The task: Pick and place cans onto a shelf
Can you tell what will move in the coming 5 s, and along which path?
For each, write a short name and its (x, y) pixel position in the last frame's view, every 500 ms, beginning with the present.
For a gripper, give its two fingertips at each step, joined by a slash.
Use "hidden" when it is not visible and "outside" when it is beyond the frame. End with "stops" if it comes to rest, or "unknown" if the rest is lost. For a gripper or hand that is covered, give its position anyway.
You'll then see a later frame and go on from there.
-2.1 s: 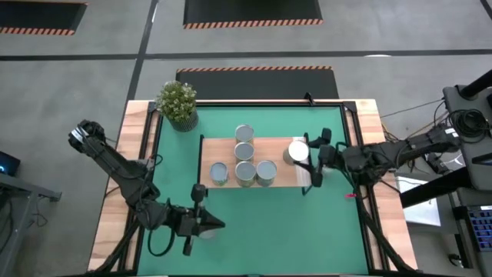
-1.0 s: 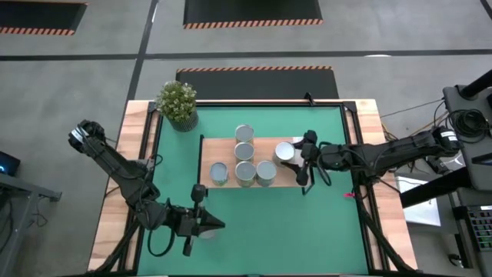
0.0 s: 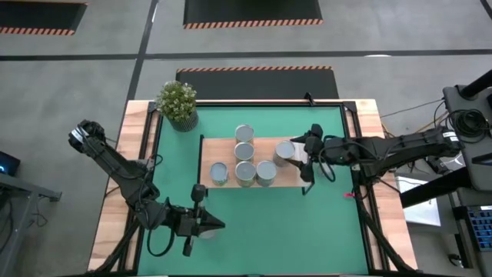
tall silver can: (284, 153) (284, 153) (279, 152) (272, 152) (267, 153) (267, 153) stops
robot's right gripper: (285, 158)/(290, 141) (300, 155)/(305, 141) (290, 152)/(290, 152) (281, 143)/(281, 143) (275, 141)/(275, 141) (282, 148)/(282, 148) (275, 149)/(275, 149) (280, 148)/(281, 148) (292, 175)/(292, 175) (278, 193)/(278, 193) (270, 186)/(270, 186)

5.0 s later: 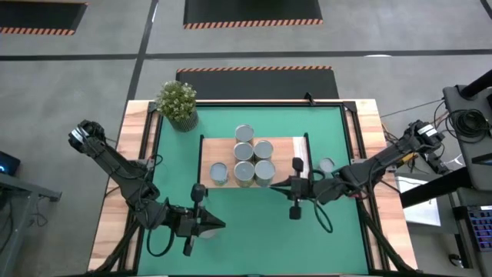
robot's left gripper: (225, 225)/(225, 225) (225, 225)/(225, 225) (225, 225)/(225, 225) (225, 225)/(225, 225) (225, 225)/(225, 225) (225, 225)/(225, 225) (225, 225)/(225, 225) (225, 225)/(225, 225) (225, 225)/(225, 225) (215, 220)/(215, 220) (204, 252)/(204, 252)
robot's right gripper: (270, 186)/(270, 186) (265, 186)/(265, 186) (267, 183)/(267, 182) (268, 182)/(268, 181) (269, 182)/(269, 182) (278, 202)/(278, 202) (283, 215)/(283, 215) (299, 203)/(299, 202) (318, 191)/(318, 191) (309, 205)/(309, 205) (309, 203)/(309, 203)

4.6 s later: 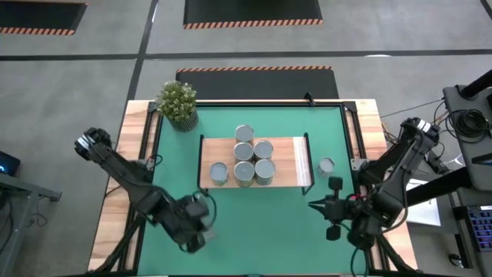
short can with orange label: (208, 229) (208, 229) hidden hidden hidden hidden (244, 224) (275, 198) (294, 180) (298, 176) (298, 177)
robot's left gripper: (207, 228)/(207, 228) (204, 251)/(205, 252) (204, 228)/(207, 242) (203, 218)/(207, 235) (202, 216)/(206, 233) (207, 224)/(210, 240) (240, 214)/(241, 235) (270, 184)/(272, 204) (290, 163)/(292, 182) (293, 164)/(295, 181) (294, 166)/(296, 183)
robot's right gripper: (309, 204)/(309, 204) (308, 204)/(308, 204) (308, 208)/(308, 208) (308, 208)/(308, 208) (308, 208)/(308, 208) (308, 207)/(308, 207) (309, 206)/(309, 206) (316, 210)/(316, 209) (318, 212)/(318, 211) (318, 211)/(318, 211) (318, 206)/(318, 206)

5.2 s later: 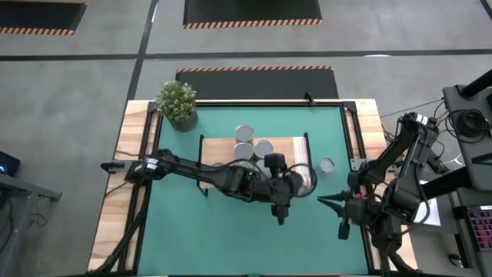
short can with orange label: (295, 183) (295, 200) (295, 196) (296, 195) (297, 195) (297, 195) (296, 177) (297, 165) stops
robot's left gripper: (294, 172)/(296, 190) (289, 189)/(290, 207) (288, 187)/(289, 205) (291, 187)/(292, 205) (290, 186)/(292, 205) (290, 185)/(292, 207) (278, 200)/(279, 227) (258, 217)/(257, 241) (245, 226)/(241, 253) (230, 211)/(227, 240) (222, 203)/(219, 232)
robot's right gripper: (318, 199)/(318, 198) (309, 208)/(311, 194) (298, 205)/(302, 182) (293, 203)/(296, 181) (293, 202)/(295, 185) (293, 202)/(295, 184) (294, 184)/(299, 167) (292, 172)/(299, 156) (294, 176)/(300, 161) stops

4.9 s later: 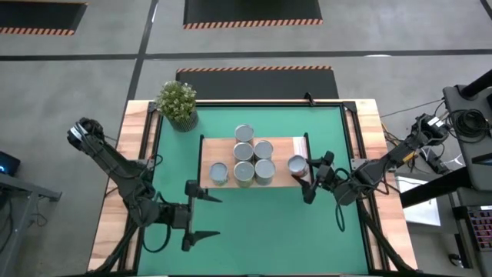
short can with orange label: (298, 166) (297, 169) (296, 170) (295, 169) (292, 172) (289, 175) stops
robot's right gripper: (292, 174)/(300, 160) (291, 179)/(297, 164) (290, 179)/(296, 164) (289, 178)/(296, 163) (286, 182)/(292, 167) (284, 182)/(291, 167) (284, 182)/(291, 167) (283, 182)/(291, 165) (284, 181)/(292, 163) (289, 193)/(295, 172) (293, 207)/(296, 185)

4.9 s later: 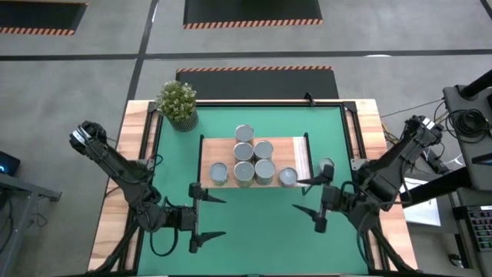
robot's right gripper: (293, 203)/(297, 182) (294, 210)/(296, 190) (299, 202)/(300, 197) (293, 192)/(293, 192) (290, 184)/(290, 184) (287, 184)/(287, 184) (284, 172)/(284, 172) (285, 171)/(285, 171) (291, 173)/(291, 173) (297, 177)/(297, 177) (299, 177)/(299, 177)

